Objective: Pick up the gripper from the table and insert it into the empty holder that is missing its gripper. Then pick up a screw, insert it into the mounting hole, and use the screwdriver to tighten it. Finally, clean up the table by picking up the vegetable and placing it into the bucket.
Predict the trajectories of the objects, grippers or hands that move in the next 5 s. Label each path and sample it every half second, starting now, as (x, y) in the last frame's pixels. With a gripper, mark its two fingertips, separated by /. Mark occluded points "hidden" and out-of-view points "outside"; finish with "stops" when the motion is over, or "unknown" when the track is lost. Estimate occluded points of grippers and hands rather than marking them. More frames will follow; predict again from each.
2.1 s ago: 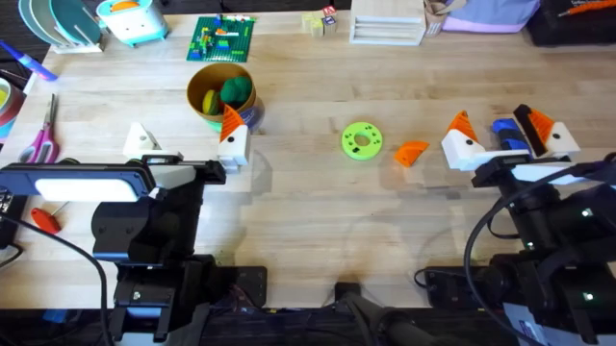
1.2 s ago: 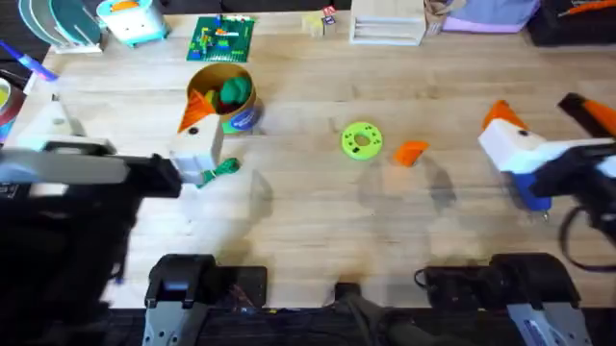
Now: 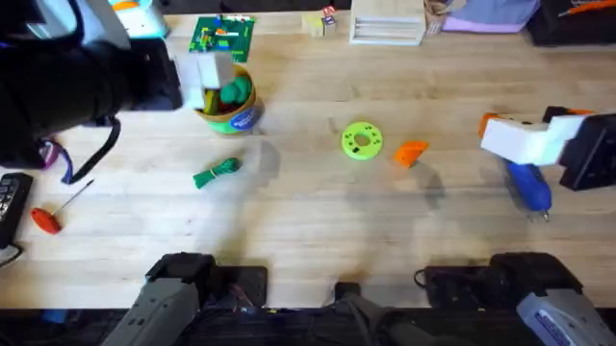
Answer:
robot's left gripper: (150, 66)/(215, 63) (169, 51)/(228, 33) (274, 47)/(330, 71) (307, 121)/(349, 163) (305, 141)/(343, 182) (305, 142)/(342, 183) (305, 142)/(343, 183) (314, 149)/(349, 195) stops
robot's right gripper: (484, 120)/(544, 115) (484, 120)/(544, 115) (484, 119)/(544, 115) (484, 119)/(544, 115) (484, 119)/(544, 115) (484, 120)/(544, 115) (486, 160)/(549, 152) (476, 160)/(535, 143) (452, 157)/(500, 135) (417, 155)/(452, 136) (408, 160)/(432, 143)

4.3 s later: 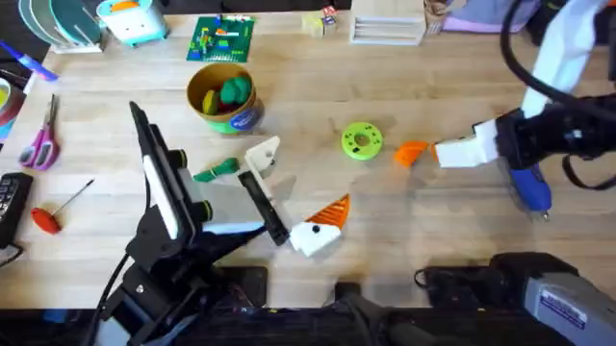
orange gripper fingertip: (411, 153) (410, 153) (408, 153) (407, 153) (367, 135) (329, 128) (308, 151) (296, 153) (285, 151) (279, 151) (274, 151)
robot's left gripper: (315, 149)/(349, 195) (315, 149)/(349, 195) (315, 149)/(349, 195) (315, 149)/(349, 195) (315, 149)/(349, 195) (315, 150)/(349, 195) (315, 151)/(349, 195) (315, 150)/(349, 194) (307, 145)/(344, 185) (305, 144)/(343, 182) (301, 141)/(339, 177)
robot's right gripper: (435, 148)/(475, 130) (406, 163)/(437, 141) (409, 159)/(423, 148) (416, 150)/(416, 150) (392, 124)/(392, 124) (348, 124)/(348, 124) (326, 152)/(326, 152) (312, 148)/(312, 148) (300, 147)/(300, 147) (286, 145)/(286, 145) (277, 145)/(277, 145)

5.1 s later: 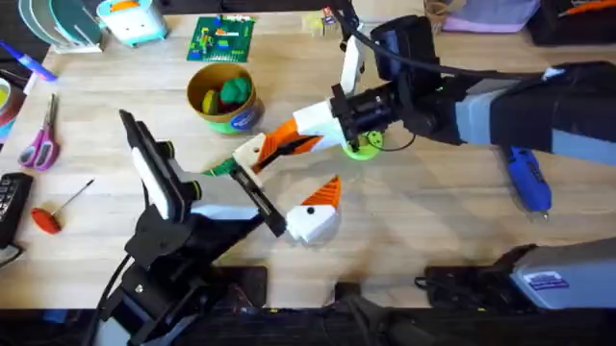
orange gripper fingertip: (273, 151) (277, 153) (280, 155) (285, 157) (298, 165) (292, 161) (285, 157) (279, 153) stops
robot's left gripper: (302, 142)/(340, 178) (304, 143)/(341, 180) (304, 143)/(341, 180) (313, 150)/(348, 192) (328, 165)/(357, 215) (323, 159)/(354, 206) (307, 145)/(344, 184) (307, 145)/(344, 183) (306, 144)/(343, 182) stops
robot's right gripper: (277, 145)/(277, 145) (277, 145)/(277, 145) (276, 144)/(279, 146) (275, 142)/(285, 150) (281, 136)/(291, 149) (297, 117)/(305, 135) (296, 122)/(305, 142) (294, 137)/(300, 146) (297, 140)/(297, 140) (294, 141)/(294, 141) (294, 136)/(298, 143)

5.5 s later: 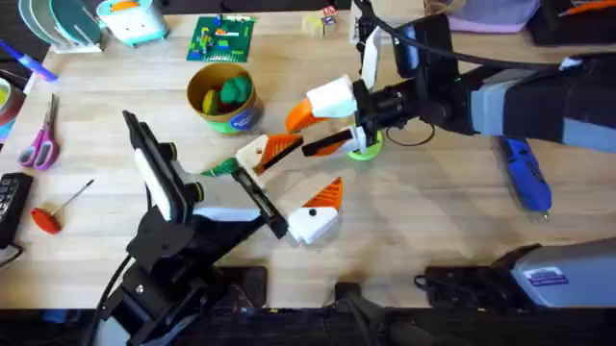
robot's left gripper: (303, 143)/(341, 179) (303, 143)/(341, 179) (313, 148)/(348, 193) stops
robot's right gripper: (289, 127)/(303, 149) (309, 95)/(328, 110) (355, 101)/(391, 89) (355, 158)/(386, 132) (346, 159)/(361, 144) (351, 152)/(356, 147) (359, 148)/(359, 148) (374, 109)/(374, 109) (322, 99)/(322, 99) (278, 134)/(278, 134) (268, 140)/(268, 140)

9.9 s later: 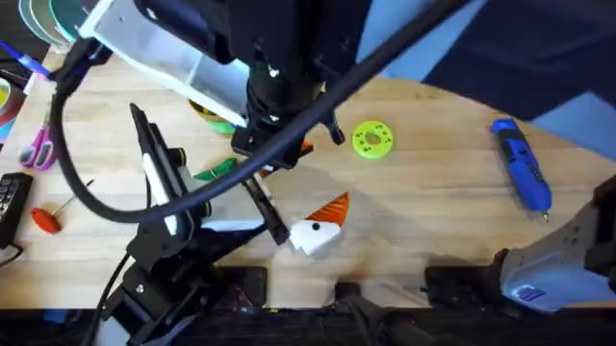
orange gripper fingertip: (286, 156) (286, 155) (286, 155) (286, 155) (286, 155) (301, 172) (305, 176) stops
small black screw: hidden hidden hidden (268, 153) (268, 153) (281, 173) (284, 178) stops
robot's left gripper: (313, 149)/(348, 193) (313, 149)/(348, 193) (313, 148)/(348, 193) (313, 148)/(348, 194) (313, 148)/(348, 193) (326, 164)/(335, 176) (330, 170)/(330, 170) stops
robot's right gripper: (268, 148)/(268, 148) (267, 152)/(270, 144) (274, 147)/(302, 92) (347, 114)/(385, 68) (379, 166)/(404, 111) (414, 235)/(422, 160) (448, 225)/(472, 163) (505, 127)/(571, 118) (506, 146)/(560, 140) (493, 155)/(537, 143) (484, 155)/(521, 144)

